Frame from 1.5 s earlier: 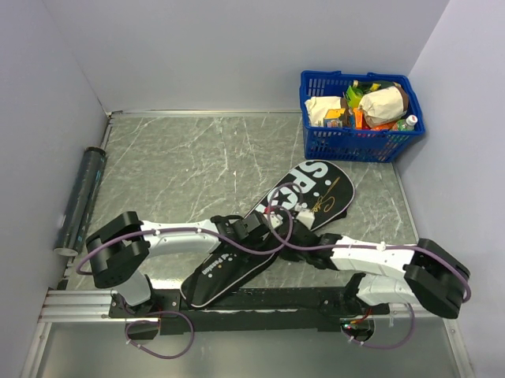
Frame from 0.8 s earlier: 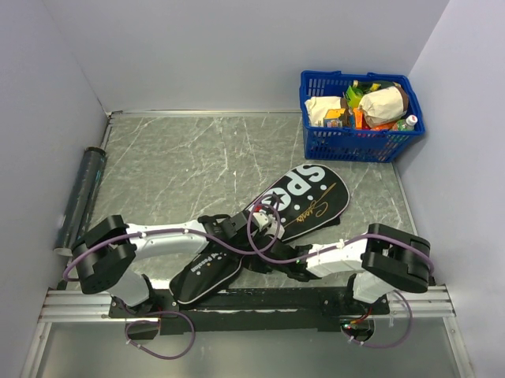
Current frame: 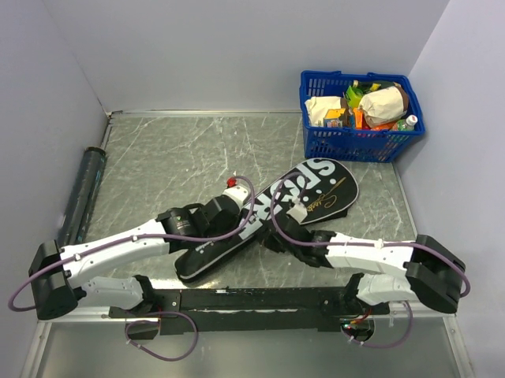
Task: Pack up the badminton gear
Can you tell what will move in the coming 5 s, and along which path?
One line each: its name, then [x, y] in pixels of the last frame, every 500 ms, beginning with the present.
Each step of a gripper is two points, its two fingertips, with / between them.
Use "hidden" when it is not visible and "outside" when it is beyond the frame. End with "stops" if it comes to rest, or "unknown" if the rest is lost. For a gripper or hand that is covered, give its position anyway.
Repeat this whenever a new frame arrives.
black badminton racket bag: [277, 213] [282, 208] [286, 202] stops
robot's left gripper: [225, 224]/[234, 229] [211, 231]/[218, 235] [207, 225]/[212, 228] [208, 226]/[212, 228] [205, 228]/[209, 230] [214, 234]/[218, 235] [223, 223]/[227, 225] [233, 248]/[240, 250] [236, 267]/[254, 271] [217, 266]/[237, 269] [220, 263]/[238, 269]
robot's right gripper: [258, 236]/[259, 236] [266, 231]/[266, 231] [263, 233]/[263, 233] [219, 239]/[219, 239] [202, 246]/[203, 246] [209, 257]/[218, 257] [230, 241]/[243, 242] [253, 231]/[266, 237] [248, 229]/[259, 237] [243, 228]/[252, 237] [241, 231]/[249, 242]

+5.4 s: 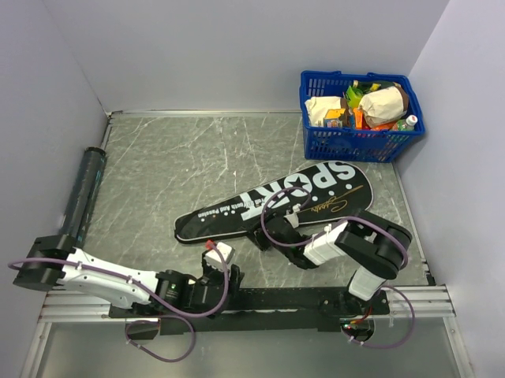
black badminton racket bag: [287, 200] [300, 199] [312, 200] [319, 203] [320, 204] [320, 204] [320, 204] [321, 206] [325, 211] [332, 220] [340, 228]
robot's left gripper: [227, 264]/[244, 273] [224, 263]/[241, 271] [220, 248]/[238, 254] [224, 232]/[242, 237] [230, 233]/[246, 237] [231, 228]/[246, 232] [235, 227]/[241, 229] [233, 226]/[233, 226] [222, 225]/[222, 225] [212, 222]/[212, 222] [220, 233]/[220, 233]
robot's right gripper: [243, 223]/[248, 233] [260, 222]/[260, 222] [269, 212]/[269, 212] [274, 212]/[274, 212] [275, 211]/[275, 211] [274, 211]/[274, 211] [273, 211]/[273, 211] [274, 211]/[274, 211] [281, 213]/[281, 213] [289, 218]/[289, 218] [297, 226]/[297, 226]

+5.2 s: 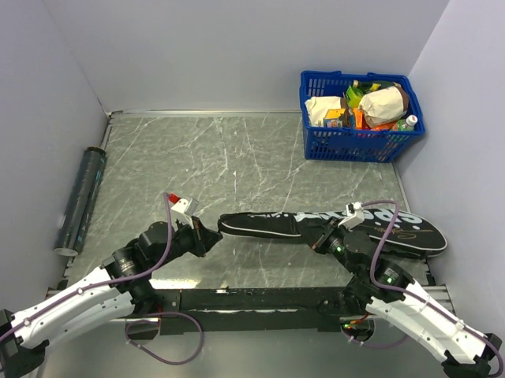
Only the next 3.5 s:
black badminton racket bag: [342, 230] [349, 237] [341, 232] [322, 211] [300, 194] [291, 187] stops
robot's left gripper: [221, 234]/[221, 234] [225, 240]/[225, 240] [214, 232]/[228, 238] [209, 224]/[227, 233] [206, 224]/[226, 234] [206, 225]/[226, 235] [203, 218]/[225, 226] [199, 206]/[224, 210]
robot's right gripper: [300, 229]/[300, 229] [305, 235]/[305, 235] [297, 235]/[297, 235] [277, 222]/[277, 222] [250, 207]/[254, 208] [229, 194]/[250, 201] [252, 194]/[276, 195] [291, 195]/[318, 195]

